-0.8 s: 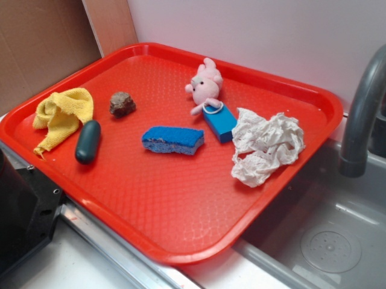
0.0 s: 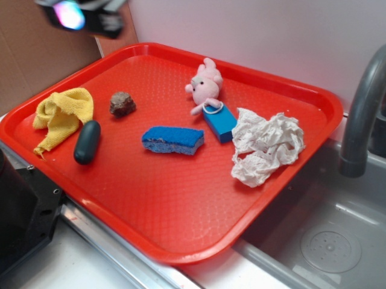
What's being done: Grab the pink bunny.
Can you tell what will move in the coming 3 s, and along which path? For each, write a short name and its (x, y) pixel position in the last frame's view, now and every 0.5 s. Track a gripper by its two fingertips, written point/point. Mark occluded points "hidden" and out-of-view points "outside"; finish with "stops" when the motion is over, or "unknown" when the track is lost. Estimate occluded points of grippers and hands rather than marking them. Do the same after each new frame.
pink plush bunny: (206, 86) (206, 86) (206, 84) (195, 78) (119, 10) hidden hidden
robot's right gripper: (81, 27)/(113, 31) (173, 62)/(213, 59) (189, 87)/(227, 91) (193, 92)/(222, 94) (125, 14)/(149, 18) outside outside

